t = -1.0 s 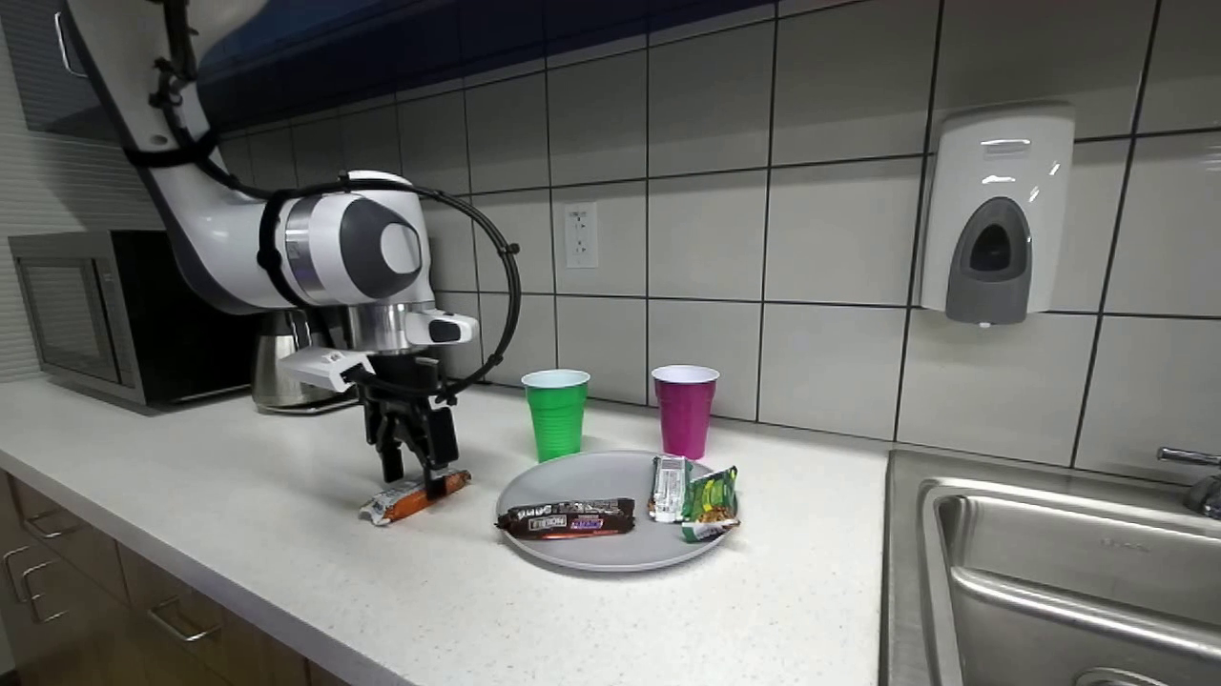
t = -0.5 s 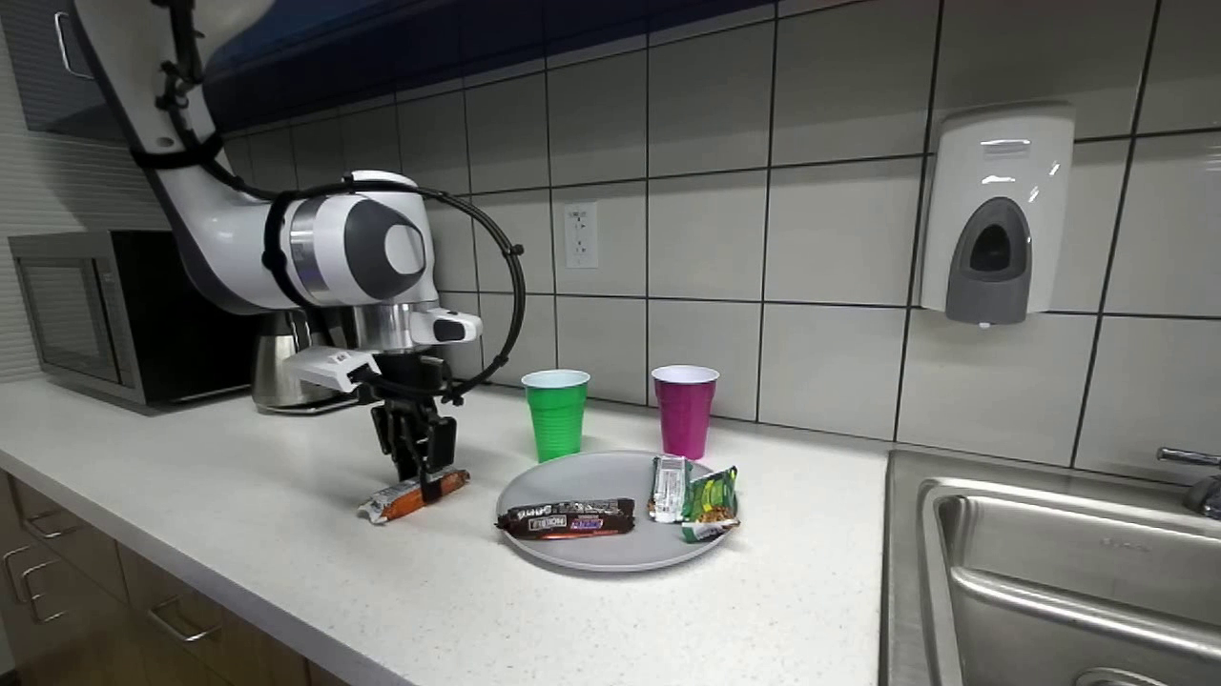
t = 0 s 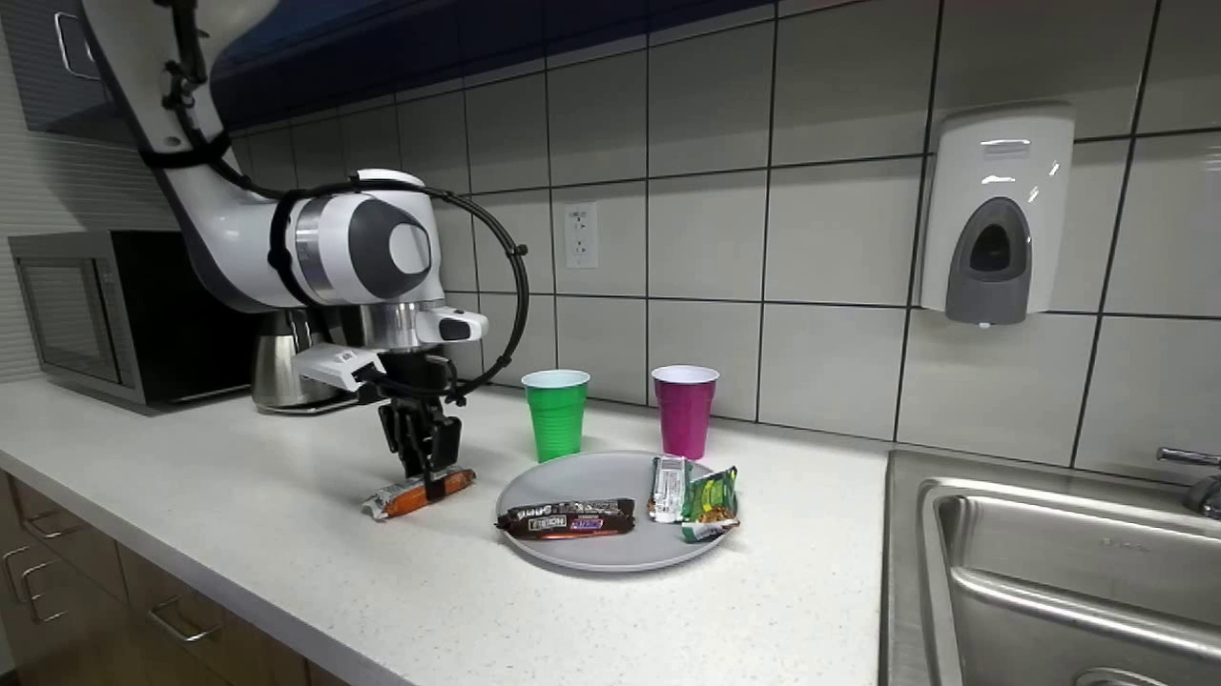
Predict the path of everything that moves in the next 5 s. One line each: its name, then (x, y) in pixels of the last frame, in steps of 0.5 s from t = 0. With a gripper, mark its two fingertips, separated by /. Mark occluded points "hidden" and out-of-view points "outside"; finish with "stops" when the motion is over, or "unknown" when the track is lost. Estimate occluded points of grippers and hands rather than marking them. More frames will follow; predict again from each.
orange snack bar: (420, 494) (454, 474) (488, 454) (523, 452) (547, 463) (563, 478) stops
gripper: (435, 494)/(416, 487) (461, 471)/(443, 463) (504, 458)/(488, 449) (535, 458)/(520, 448) (564, 467)/(550, 456) (573, 482)/(561, 470) (586, 471)/(560, 448) (583, 450)/(556, 426) (540, 436)/(508, 412) (508, 435)/(465, 410) (489, 438)/(436, 411)

